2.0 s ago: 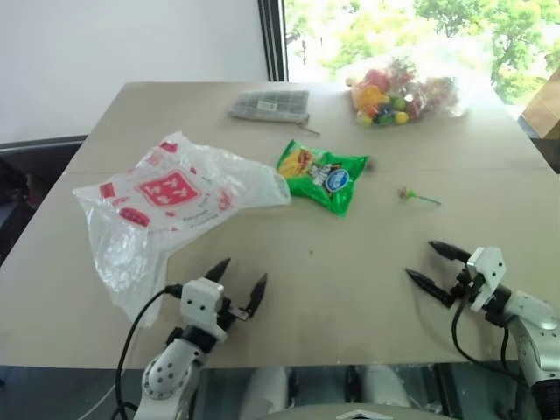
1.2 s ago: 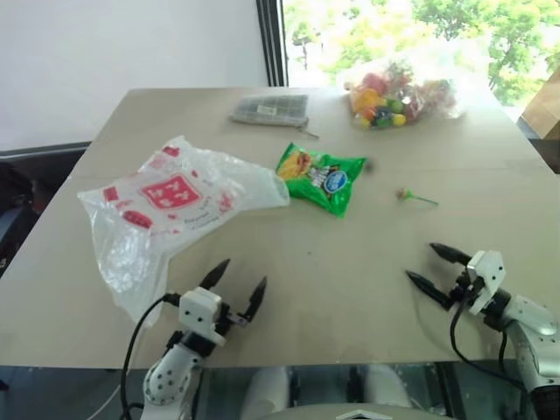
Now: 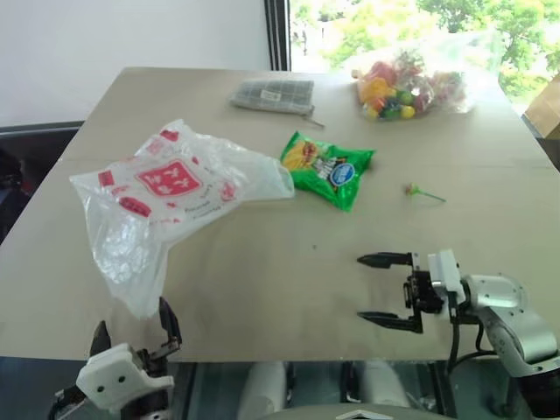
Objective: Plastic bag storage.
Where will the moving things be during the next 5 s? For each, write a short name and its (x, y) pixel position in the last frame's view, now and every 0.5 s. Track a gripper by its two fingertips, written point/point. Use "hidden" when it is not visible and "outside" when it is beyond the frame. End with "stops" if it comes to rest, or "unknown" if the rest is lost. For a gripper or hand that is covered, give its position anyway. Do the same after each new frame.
white plastic bag with red print: (165, 198) (165, 195) (169, 185) (163, 162) (158, 163) (157, 161) (164, 165) (171, 172) (184, 165) (225, 136) (246, 160)
green chip packet: (326, 169) (322, 168) (321, 168) (311, 165) (300, 164) (290, 173) (275, 187) (261, 154) (277, 126) (334, 102) (295, 166)
small flower with green stem: (422, 192) (417, 191) (416, 190) (413, 189) (407, 186) (407, 186) (408, 186) (409, 186) (409, 186) (409, 186) (403, 184)
left gripper: (103, 320)/(161, 297) (128, 272)/(168, 264) (148, 238)/(155, 235) (142, 183)/(147, 181) (144, 203)/(149, 200) (147, 198)/(153, 196) (182, 203)/(187, 200) (223, 223)/(228, 221) (250, 212)/(255, 211) (272, 201)/(277, 200) (289, 213)/(294, 213)
right gripper: (356, 313)/(356, 260) (353, 304)/(357, 254) (341, 239)/(362, 206) (323, 175)/(339, 167) (313, 169)/(318, 169) (299, 181)/(304, 183) (287, 193)/(290, 196) (270, 160)/(273, 164) (277, 134)/(281, 136) (335, 115)/(339, 116) (290, 178)/(293, 177)

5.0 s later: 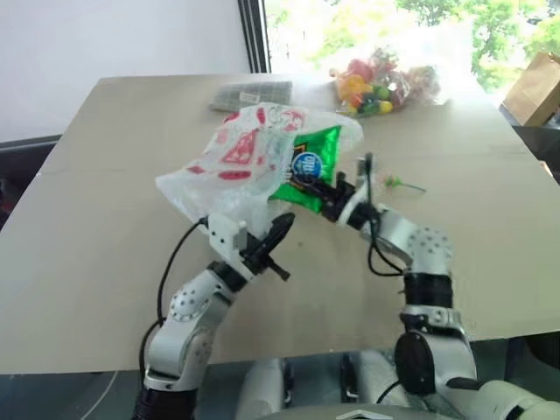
white plastic bag with red print: (246, 160) (248, 162) (250, 163) (252, 162) (255, 163) (255, 163) (248, 160) (250, 165) (252, 164) (255, 157) (289, 97)
green chip packet: (295, 166) (274, 166) (280, 171) (284, 172) (285, 172) (284, 172) (284, 171) (281, 173) (283, 173) (285, 167) (302, 123)
small flower with green stem: (403, 184) (404, 184) (407, 185) (411, 186) (406, 184) (319, 195) hidden hidden hidden hidden hidden
left gripper: (289, 213)/(294, 213) (281, 207)/(286, 207) (248, 190)/(253, 189) (246, 186)/(252, 186) (245, 191)/(250, 190) (248, 189)/(254, 188) (249, 191)/(255, 190) (247, 192)/(252, 191) (249, 187)/(254, 186) (243, 172)/(248, 171) (190, 46)/(197, 45)
right gripper: (290, 178)/(293, 177) (297, 176)/(307, 167) (356, 190)/(378, 170) (389, 189)/(405, 177) (411, 191)/(413, 188) (327, 202)/(328, 199) (242, 140)/(246, 134) (348, 188)/(358, 171) (354, 168)/(359, 159) (363, 150)/(365, 146) (416, 47)/(420, 45)

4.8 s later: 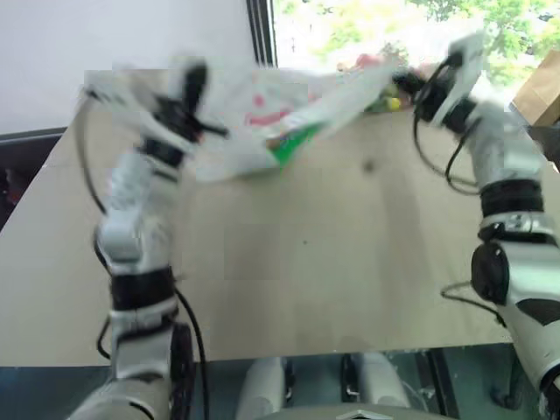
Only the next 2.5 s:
white plastic bag with red print: (269, 112) (319, 74) (321, 84) (324, 161) (321, 223) (318, 232)
green chip packet: (290, 129) (320, 115) (321, 124) (319, 175) (320, 213) (323, 218)
left gripper: (197, 64)/(204, 63) (179, 19)/(186, 19) (187, 29)/(194, 29) (215, 141)/(231, 151) (221, 250)/(249, 271) (208, 282)/(236, 305)
right gripper: (390, 79)/(394, 75) (455, 0)/(460, 0) (454, 0)/(459, 0) (423, 124)/(433, 120) (408, 235)/(423, 219) (413, 255)/(430, 234)

